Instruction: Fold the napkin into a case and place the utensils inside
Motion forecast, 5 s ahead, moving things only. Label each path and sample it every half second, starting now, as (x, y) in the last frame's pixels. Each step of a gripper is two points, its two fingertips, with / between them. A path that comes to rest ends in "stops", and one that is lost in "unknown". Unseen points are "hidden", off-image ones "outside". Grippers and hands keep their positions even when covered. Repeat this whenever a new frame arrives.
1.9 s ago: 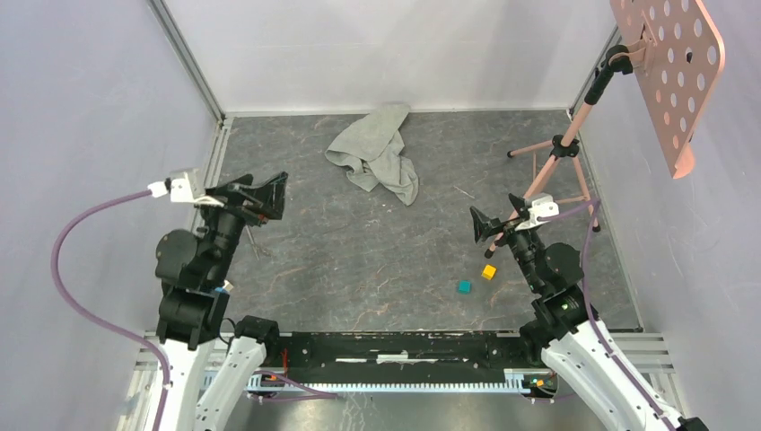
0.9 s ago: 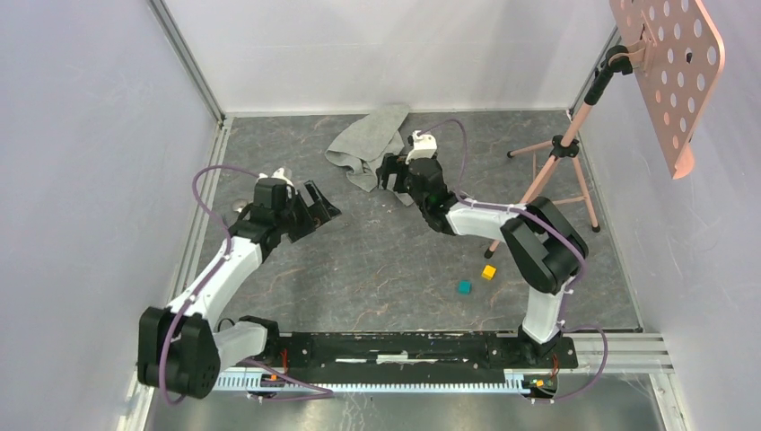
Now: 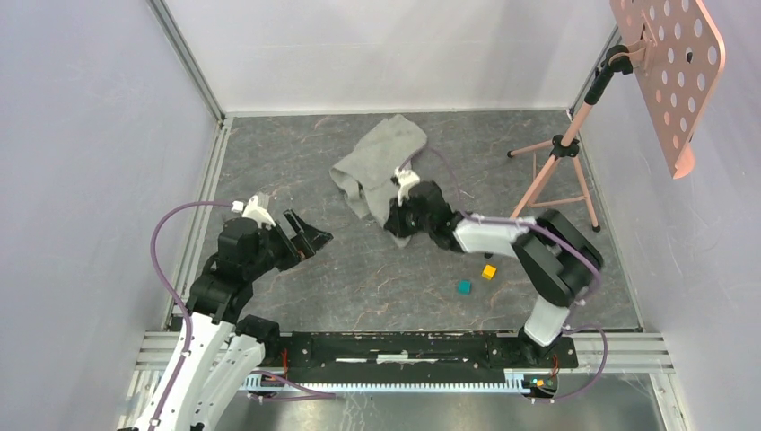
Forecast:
grey cloth napkin: (379, 174) (389, 216) (389, 217) (389, 217) (388, 218) (388, 220) (379, 236) (383, 243) stops
robot's left gripper: (308, 248)/(331, 235) (329, 250)/(355, 239) (359, 221)/(387, 220) (371, 219)/(399, 223) (368, 228)/(390, 236) (370, 220)/(370, 220) (354, 212)/(354, 212) (349, 252)/(350, 252) (343, 257)/(352, 258) (338, 253)/(352, 256) (332, 254)/(358, 258)
robot's right gripper: (385, 227)/(385, 227) (407, 248)/(431, 237) (424, 169)/(444, 170) (426, 178)/(446, 177) (427, 182)/(446, 179) (431, 181)/(431, 181) (415, 222)/(415, 222) (414, 226)/(436, 217) (429, 210)/(449, 204) (435, 211)/(450, 206) (437, 200)/(454, 196)

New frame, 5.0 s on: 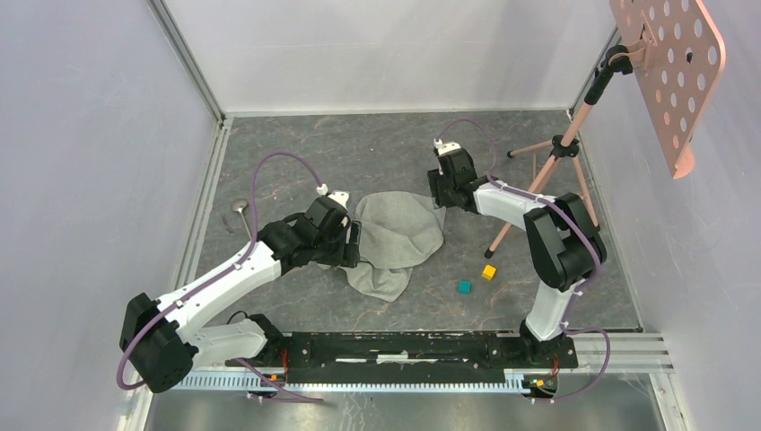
grey cloth napkin: (385, 243) (385, 243) (385, 243) (385, 243) (369, 229) (331, 182) (358, 233) (356, 223) (359, 219) (362, 220) (371, 221)
robot's left gripper: (332, 254)/(358, 258) (333, 255)/(354, 258) (338, 256)/(349, 258) (340, 257)/(342, 258) (317, 198)/(317, 198) (166, 140)/(166, 140) (269, 96)/(269, 96) (268, 104)/(300, 103) (304, 188)/(334, 178) (317, 211)/(343, 199) (316, 210)/(342, 199)
robot's right gripper: (437, 200)/(454, 196) (438, 200)/(440, 200) (439, 200)/(439, 200) (439, 199)/(439, 199) (441, 158)/(441, 158) (496, 144)/(496, 144) (458, 111)/(458, 111) (420, 118)/(446, 114) (414, 195)/(428, 190) (418, 223)/(428, 220) (438, 240)/(450, 238)

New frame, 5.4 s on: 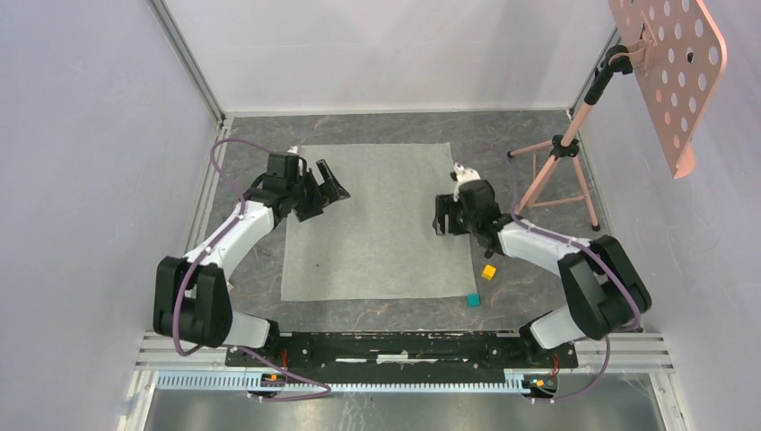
robot's left gripper: (323, 209)/(348, 195) (328, 200)/(348, 181) (327, 213)/(345, 193) (326, 220)/(348, 203) (326, 247)/(352, 233) (314, 256)/(338, 238) (303, 262)/(327, 244) (299, 231)/(326, 218) (298, 234)/(325, 223) (296, 235)/(324, 225) (297, 243)/(325, 230)
robot's right gripper: (435, 223)/(457, 220) (424, 167)/(445, 165) (418, 157)/(438, 155) (414, 161)/(439, 157) (431, 220)/(455, 214) (442, 233)/(471, 226) (455, 239)/(480, 243) (462, 261)/(477, 266) (465, 272)/(479, 277) (463, 272)/(476, 277) (471, 269)/(471, 269)

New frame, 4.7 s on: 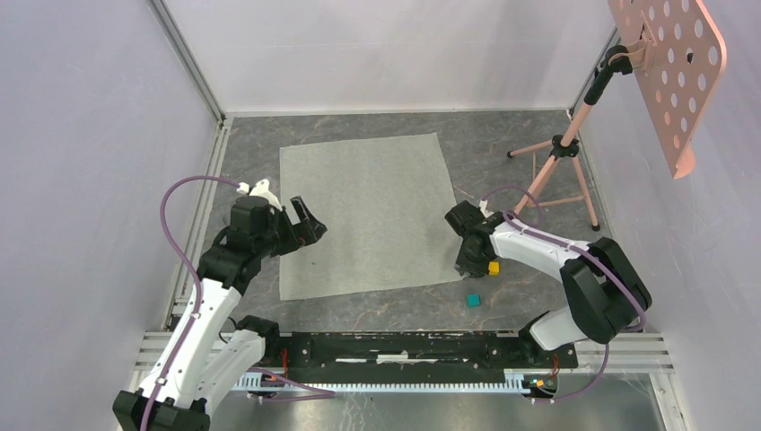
grey cloth napkin: (370, 217) (373, 214) (371, 212) (370, 212) (370, 212) (359, 204) (350, 234) (371, 222) (373, 204) (374, 212) (372, 220)
robot's left gripper: (296, 237)/(324, 227) (301, 260)/(326, 244) (303, 305)/(319, 288) (301, 306)/(314, 293) (308, 290)/(308, 290) (269, 183)/(269, 183) (211, 142)/(211, 142) (287, 146)/(287, 146) (294, 144)/(294, 144) (299, 219)/(299, 219) (286, 238)/(286, 238)
robot's right gripper: (464, 272)/(470, 275) (477, 259)/(477, 259) (477, 247)/(477, 247) (474, 248)/(474, 248) (473, 250)/(473, 250) (447, 201)/(447, 201) (484, 161)/(484, 161) (457, 138)/(457, 138) (440, 143)/(440, 143) (450, 195)/(450, 195) (452, 225)/(452, 225)

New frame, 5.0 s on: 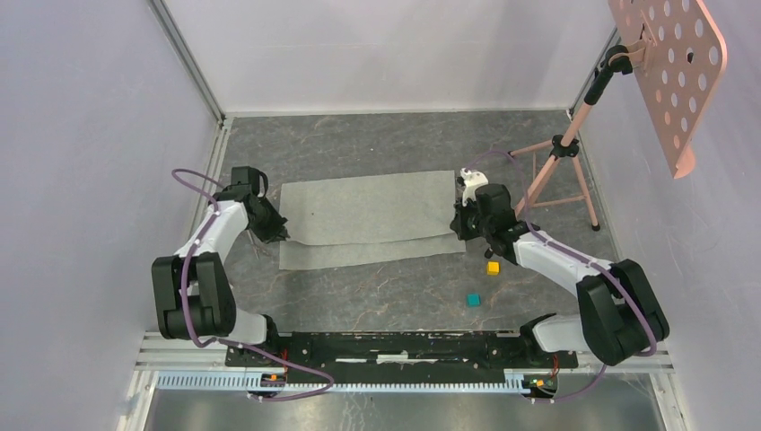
grey cloth napkin: (372, 220) (368, 224) (367, 226) (365, 227) (365, 228) (364, 229) stops
robot's left gripper: (287, 237)/(287, 237) (284, 260)/(284, 260) (283, 267)/(283, 267) (284, 271)/(284, 271) (288, 277)/(288, 277) (290, 279)/(290, 279) (290, 281)/(291, 281) (290, 283)/(290, 282) (268, 276)/(286, 251) (295, 270)/(314, 245) (284, 290)/(305, 265)
robot's right gripper: (452, 225)/(452, 225) (455, 242)/(455, 242) (455, 238)/(455, 238) (452, 226)/(452, 226) (452, 222)/(452, 222) (453, 222)/(453, 222) (455, 223)/(455, 223) (455, 228)/(455, 228) (452, 216)/(471, 209) (428, 225)/(443, 220) (431, 235)/(447, 230)

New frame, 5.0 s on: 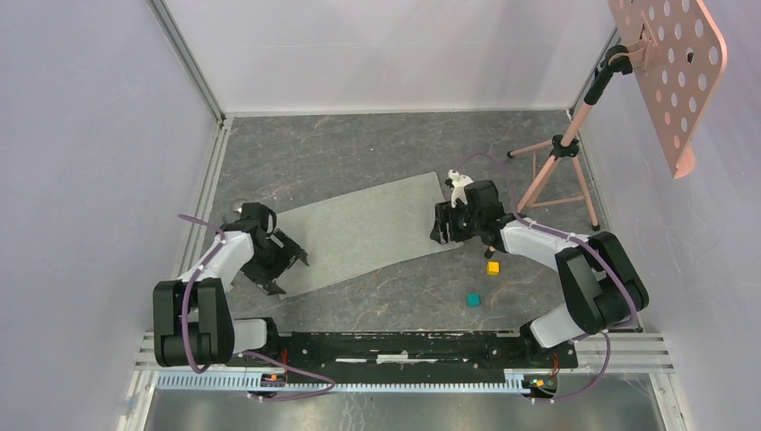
grey cloth napkin: (361, 233) (359, 236) (360, 237) (363, 237) (363, 237) (365, 231) (365, 230) (366, 228) (367, 226) (368, 223) (372, 222)
robot's left gripper: (283, 290)/(304, 265) (273, 268)/(295, 243) (288, 236)/(308, 212) (292, 225)/(311, 201) (285, 225)/(302, 201) (284, 213)/(299, 188) (287, 208)/(302, 184) (283, 206)/(296, 182) (284, 194)/(300, 171) (282, 201)/(297, 178) (278, 191)/(298, 170)
robot's right gripper: (431, 235)/(447, 231) (429, 238)/(443, 233) (435, 243)/(449, 239) (405, 200)/(417, 197) (404, 190)/(415, 189) (416, 186)/(428, 185) (415, 184)/(427, 184) (420, 176)/(431, 178) (418, 173)/(430, 175) (418, 174)/(430, 176) (428, 179)/(446, 178)

